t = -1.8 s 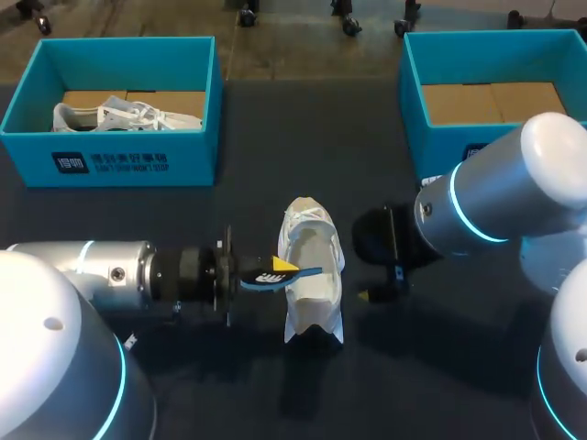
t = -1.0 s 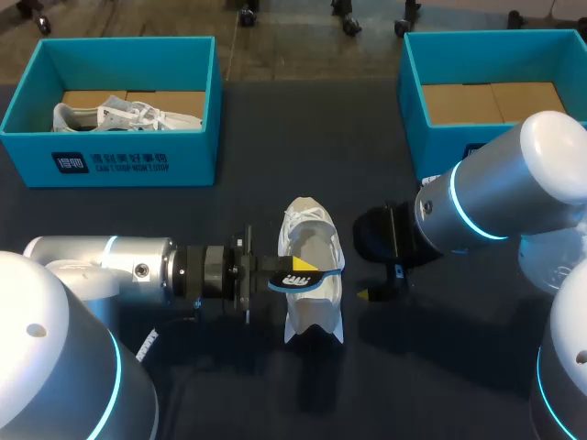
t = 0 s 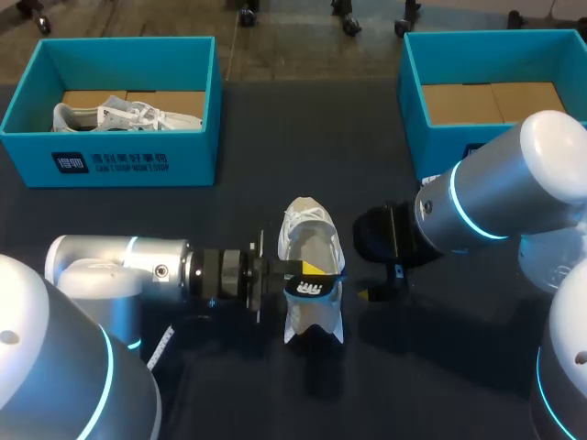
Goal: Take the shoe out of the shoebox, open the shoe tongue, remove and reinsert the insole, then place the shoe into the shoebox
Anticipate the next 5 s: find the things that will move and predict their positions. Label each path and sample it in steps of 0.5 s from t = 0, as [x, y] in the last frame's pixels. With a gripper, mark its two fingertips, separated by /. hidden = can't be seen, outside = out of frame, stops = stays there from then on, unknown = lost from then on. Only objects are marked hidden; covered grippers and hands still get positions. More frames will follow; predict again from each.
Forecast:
black insole with blue edge: [313, 282] [312, 284] [312, 284] [313, 285] [314, 285] [314, 288] [313, 288] [310, 279] [310, 272] stops
robot's left gripper: [325, 277]/[325, 280] [321, 279]/[321, 283] [322, 277]/[322, 281] [325, 267]/[324, 285] [327, 263]/[325, 285] [318, 265]/[316, 285] [308, 283]/[307, 287] [301, 282]/[301, 285] [308, 279]/[308, 281] [309, 270]/[306, 283] [307, 283]/[307, 285]

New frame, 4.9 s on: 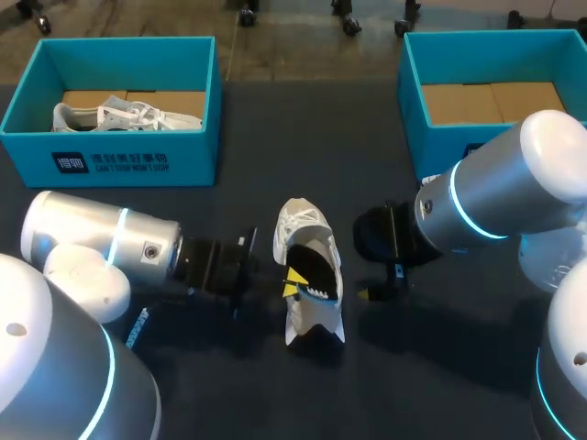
robot's left gripper: [306, 285]/[306, 287] [308, 279]/[307, 281] [315, 271]/[313, 285] [313, 285]/[313, 287] [312, 280]/[311, 282] [319, 279]/[317, 289] [314, 284]/[313, 286] [314, 275]/[312, 287] [315, 289]/[315, 291] [316, 285]/[314, 294] [314, 262]/[307, 291]

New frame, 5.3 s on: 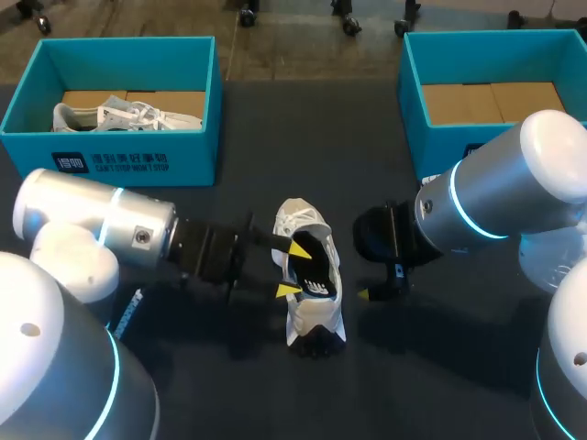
robot's left gripper: [310, 260]/[302, 288] [296, 241]/[281, 278] [290, 220]/[256, 264] [290, 208]/[245, 243] [292, 207]/[244, 239] [280, 211]/[230, 234] [268, 216]/[255, 221] [281, 227]/[280, 227] [295, 241]/[294, 241] [306, 262]/[306, 262] [312, 274]/[311, 274]
robot's right gripper: [363, 292]/[359, 242] [365, 292]/[361, 242] [385, 281]/[383, 233] [408, 266]/[405, 218] [440, 234]/[435, 187] [457, 209]/[443, 163] [431, 227]/[416, 178] stops

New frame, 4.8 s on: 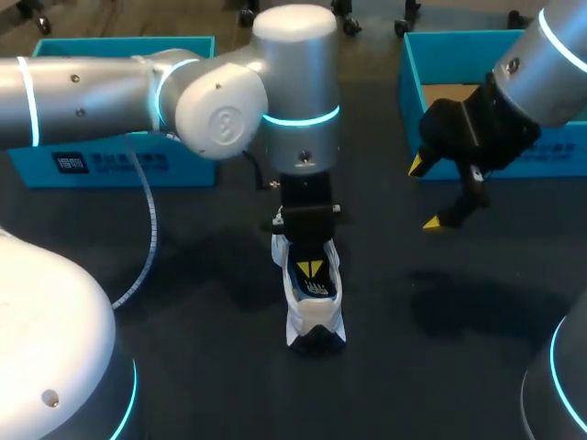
robot's left gripper: [310, 273]/[309, 273] [311, 285]/[310, 285] [316, 288]/[315, 288] [314, 303]/[313, 303] [322, 302]/[321, 302] [317, 319]/[317, 319] [316, 312]/[315, 312] [316, 285]/[315, 285] [312, 266]/[311, 266] [324, 264]/[289, 270] [330, 259]/[280, 267]

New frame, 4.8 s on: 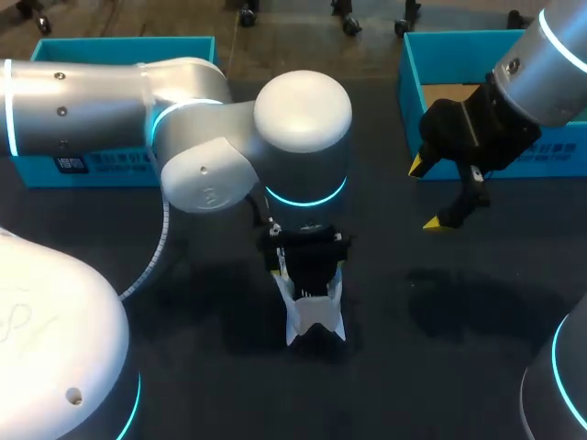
robot's left gripper: [330, 263]/[281, 271] [327, 248]/[277, 256] [329, 238]/[279, 247] [323, 211]/[272, 221] [311, 209]/[275, 214] [320, 224]/[284, 229] [318, 233]/[290, 235] [315, 246]/[291, 247] [320, 263]/[297, 265] [329, 263]/[292, 275] [313, 253]/[271, 282]

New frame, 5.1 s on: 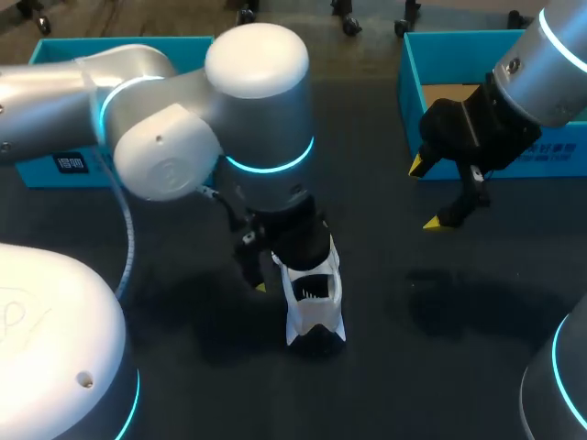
white sneaker: [309, 276] [309, 276] [309, 276] [309, 276] [309, 276] [309, 276] [309, 276] [307, 267] [288, 242] [285, 203] [272, 166]
robot's left gripper: [307, 255]/[265, 285] [298, 257]/[255, 288] [289, 250]/[256, 290] [280, 264]/[269, 314] [301, 279]/[301, 332] [313, 295]/[315, 348] [320, 316]/[322, 352] [319, 335]/[320, 345] [301, 308]/[302, 318] [289, 271]/[289, 280] [272, 233]/[271, 242]

